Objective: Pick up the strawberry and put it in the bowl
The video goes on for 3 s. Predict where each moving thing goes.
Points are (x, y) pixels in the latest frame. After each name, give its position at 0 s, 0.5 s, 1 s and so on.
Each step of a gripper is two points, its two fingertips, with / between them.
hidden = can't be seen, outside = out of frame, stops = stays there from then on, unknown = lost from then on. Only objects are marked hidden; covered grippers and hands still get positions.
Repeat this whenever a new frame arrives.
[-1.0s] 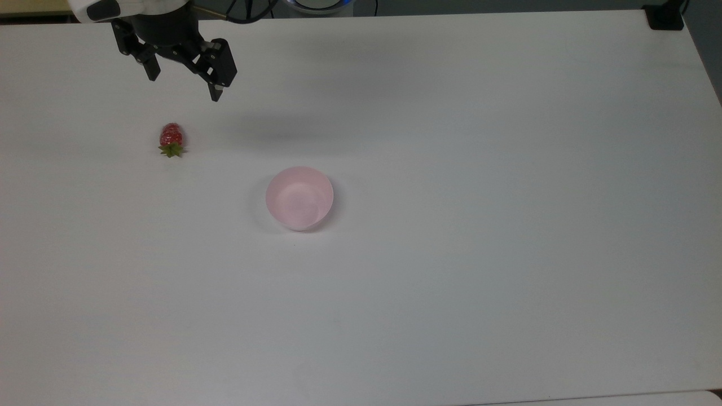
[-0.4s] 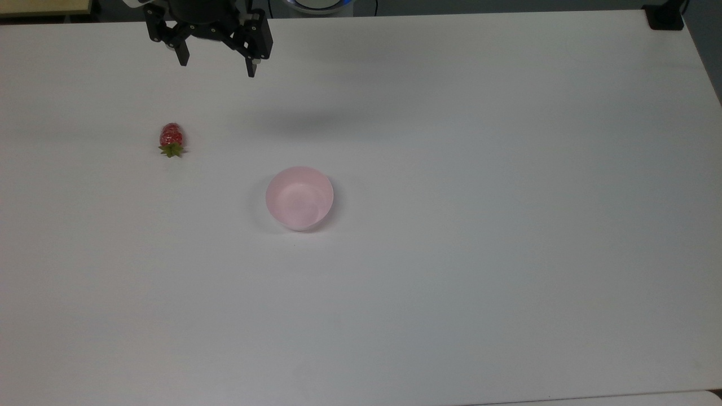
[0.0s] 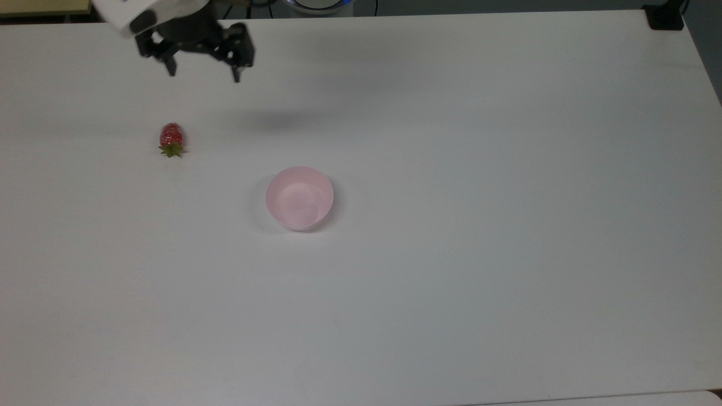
red strawberry: (171, 140) (171, 140) (171, 140) (174, 140) (208, 146) (292, 193) (291, 205)
gripper: (173, 74)/(231, 80) (135, 126)/(182, 130) (158, 149)/(188, 150) (153, 148)/(175, 149) (192, 156)/(216, 157) (278, 199)/(302, 203) (255, 169)/(308, 178)

